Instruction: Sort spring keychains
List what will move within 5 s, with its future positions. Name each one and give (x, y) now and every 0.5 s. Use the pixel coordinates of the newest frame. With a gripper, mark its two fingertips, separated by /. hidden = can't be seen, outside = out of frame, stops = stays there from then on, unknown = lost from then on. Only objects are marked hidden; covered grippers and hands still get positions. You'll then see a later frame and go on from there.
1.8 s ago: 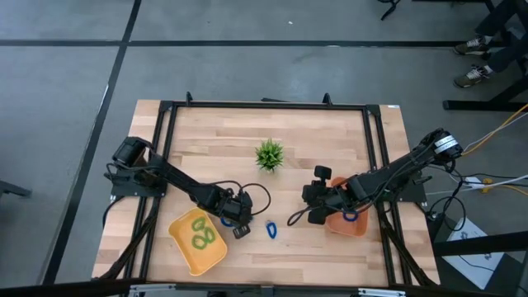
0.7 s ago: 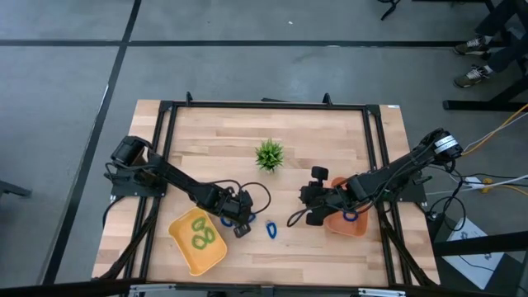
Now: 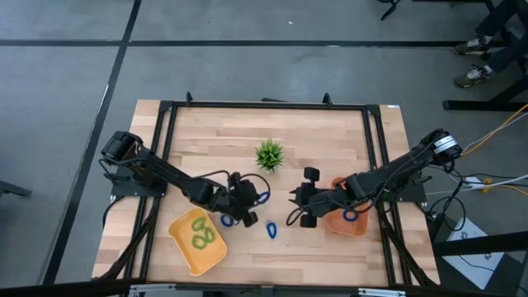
blue spring keychain: (263, 197) (273, 196) (273, 194) (272, 193) (271, 192) (271, 191) (272, 191) (273, 191) (276, 196) (287, 205) (311, 208)
robot's left gripper: (259, 197)/(260, 197) (269, 194)/(269, 195) (268, 193)/(269, 194) (267, 192)/(267, 192) (267, 191)/(267, 191) (266, 191)/(267, 191) (268, 190)/(268, 191) (269, 190)/(269, 191) (269, 193)/(270, 196) (268, 187)/(271, 197) (268, 189)/(271, 199)
robot's right gripper: (289, 199)/(290, 193) (282, 202)/(283, 196) (281, 199)/(282, 193) (280, 196)/(281, 190) (278, 193)/(278, 189) (275, 194)/(276, 186) (272, 193)/(276, 177) (273, 189)/(275, 182) (275, 191)/(275, 190) (287, 200)/(287, 200) (323, 201)/(323, 200)

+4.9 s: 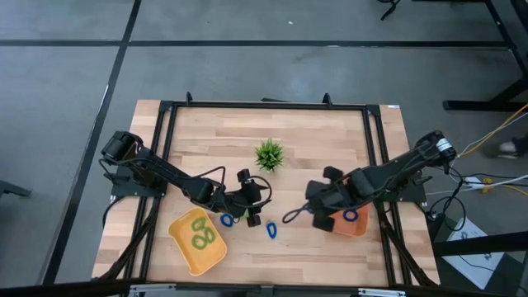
robot's left gripper: (268, 189)/(271, 199) (268, 189)/(271, 200) (268, 189)/(271, 200) (268, 189)/(271, 200) (265, 204)/(266, 214) (250, 211)/(250, 217) (243, 203)/(243, 210) (241, 204)/(241, 211) (241, 203)/(242, 209) (242, 205)/(242, 205) (250, 202)/(250, 203)
robot's right gripper: (315, 200)/(315, 200) (343, 200)/(343, 199) (353, 196)/(354, 195) (352, 200)/(355, 195) (343, 207)/(346, 201) (315, 211)/(317, 205) (291, 212)/(292, 205) (289, 213)/(290, 206) (288, 210)/(289, 203) (286, 206)/(288, 199) (286, 205)/(287, 198)

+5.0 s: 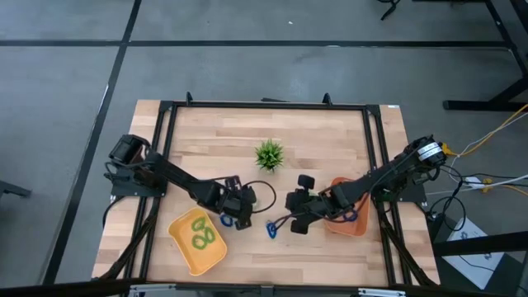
green spring keychain: hidden hidden (246, 214) (220, 246) (212, 245) (208, 236) (207, 240) (207, 245) stops
robot's left gripper: (250, 202)/(250, 203) (253, 186)/(254, 187) (246, 211)/(246, 211) (218, 246)/(218, 247) (194, 238)/(195, 239) (199, 227)/(201, 230) (199, 220)/(202, 225) (219, 207)/(221, 212) (236, 201)/(238, 205) (236, 207)/(238, 212) (233, 213)/(234, 218)

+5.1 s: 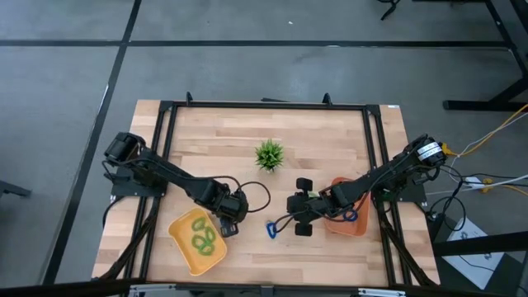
blue spring keychain: hidden hidden hidden hidden hidden hidden hidden (239, 201) (244, 187) (246, 181) (249, 176)
robot's left gripper: (233, 213)/(234, 218) (228, 212)/(229, 217) (225, 215)/(225, 220) (225, 217)/(226, 219) (227, 217)/(227, 218) (235, 211)/(235, 213) (237, 208)/(237, 209) (238, 194)/(238, 195) (243, 175)/(243, 176) (247, 173)/(248, 174) (248, 169)/(248, 170)
robot's right gripper: (288, 210)/(288, 204) (288, 210)/(288, 204) (287, 210)/(288, 203) (287, 210)/(288, 203) (287, 210)/(288, 203) (287, 210)/(288, 203) (287, 210)/(288, 203) (280, 211)/(281, 203) (259, 207)/(260, 199) (253, 186)/(254, 178) (252, 187)/(253, 179)

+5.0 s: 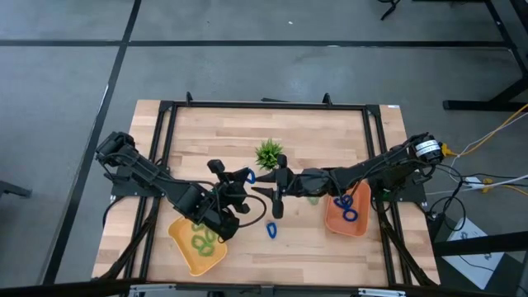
blue spring keychain: (249, 176) (250, 177) (250, 179) (252, 181) (264, 179) (285, 178) (309, 184) (324, 191) (325, 195) (345, 200) (350, 203)
robot's left gripper: (248, 169)/(248, 170) (248, 171)/(249, 172) (249, 175)/(250, 177) (250, 177)/(253, 183) (246, 179)/(250, 188) (241, 180)/(244, 187) stops
robot's right gripper: (252, 187)/(253, 179) (251, 181)/(252, 174) (253, 181)/(253, 179) (256, 182)/(256, 181) (268, 180)/(269, 179) (290, 179)/(290, 178) (313, 184)/(313, 183) (327, 191)/(327, 190) (328, 194)/(328, 194) (350, 201)/(350, 200) (362, 201)/(362, 201)

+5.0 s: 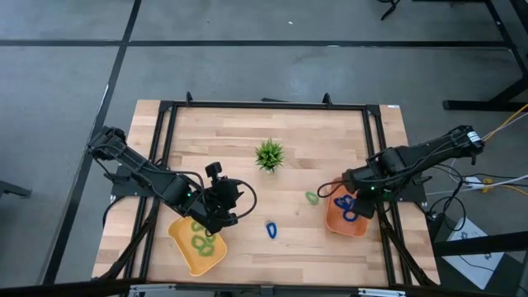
robot's left gripper: (241, 184)/(243, 191) (241, 184)/(243, 191) (241, 184)/(243, 191) (248, 196)/(249, 204) (258, 209)/(257, 216) (257, 211)/(256, 218) (255, 211)/(255, 218) (251, 212)/(250, 219) (249, 211)/(249, 218) (249, 209)/(248, 216) (243, 199)/(243, 201)
robot's right gripper: (362, 201)/(362, 201) (360, 201)/(361, 199) (358, 200)/(360, 195) (346, 196)/(348, 191) (333, 191)/(335, 185) (315, 198)/(316, 192) (311, 198)/(312, 193) (313, 197)/(314, 192) (314, 196)/(315, 192) (320, 194)/(320, 194) (316, 191)/(316, 191)

